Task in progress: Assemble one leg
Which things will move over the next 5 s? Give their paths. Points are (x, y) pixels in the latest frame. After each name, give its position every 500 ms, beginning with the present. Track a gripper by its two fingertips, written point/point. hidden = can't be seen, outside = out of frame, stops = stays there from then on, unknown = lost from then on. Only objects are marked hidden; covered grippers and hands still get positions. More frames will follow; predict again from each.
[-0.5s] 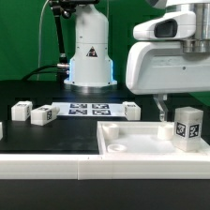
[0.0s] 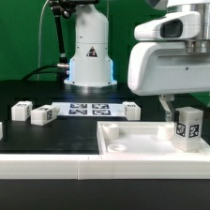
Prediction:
gripper: (177, 121)/(206, 118) (183, 120)/(199, 119) (179, 120)/(199, 121) (180, 119)/(195, 123) (175, 118)/(199, 124) (169, 118)/outside (173, 121)/outside (174, 124)/(208, 121) (180, 124)/(199, 122) (183, 123)/(200, 122) (180, 122)/(199, 124)

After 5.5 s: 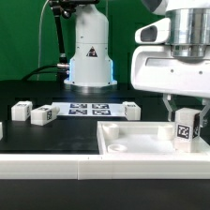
white table leg: (187, 130) (188, 130) (188, 130) (188, 130) (188, 130) (188, 130) (188, 130) (186, 130) (186, 130) (183, 130) (172, 130)
white square tabletop: (150, 140) (150, 140) (150, 140) (150, 140) (150, 140) (150, 140) (150, 140) (148, 140) (148, 140) (147, 139) (140, 136)
gripper: (179, 122)/(196, 125) (181, 121)/(194, 125) (177, 120)/(199, 126) (171, 120)/outside (171, 122)/outside (173, 124)/outside (171, 125)/(203, 122) (179, 124)/(194, 123) (177, 123)/(196, 124) (176, 123)/(194, 125) (164, 121)/(182, 125)

